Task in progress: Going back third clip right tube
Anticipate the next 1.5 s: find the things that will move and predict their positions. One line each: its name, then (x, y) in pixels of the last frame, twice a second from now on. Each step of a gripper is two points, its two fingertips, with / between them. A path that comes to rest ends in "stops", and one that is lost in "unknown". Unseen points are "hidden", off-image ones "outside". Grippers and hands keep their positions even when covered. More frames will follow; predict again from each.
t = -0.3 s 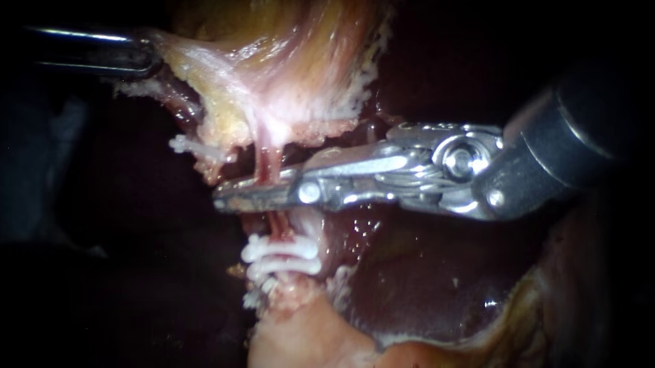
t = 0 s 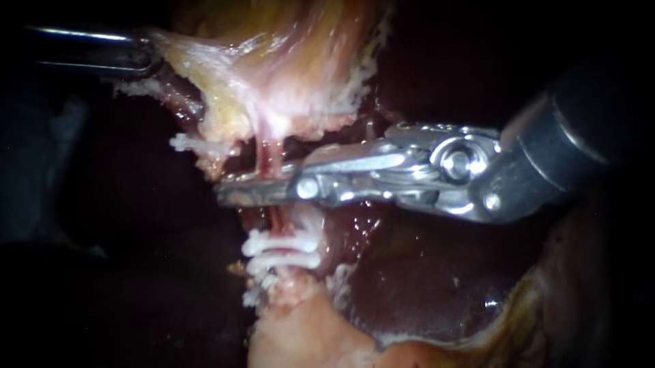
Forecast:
white surgical clip: (260, 184) (259, 173) (265, 166) (265, 166)
right gripper: (221, 183)/(219, 199) (227, 164)/(215, 206) (253, 148)/(247, 201) (340, 166)/(336, 230)

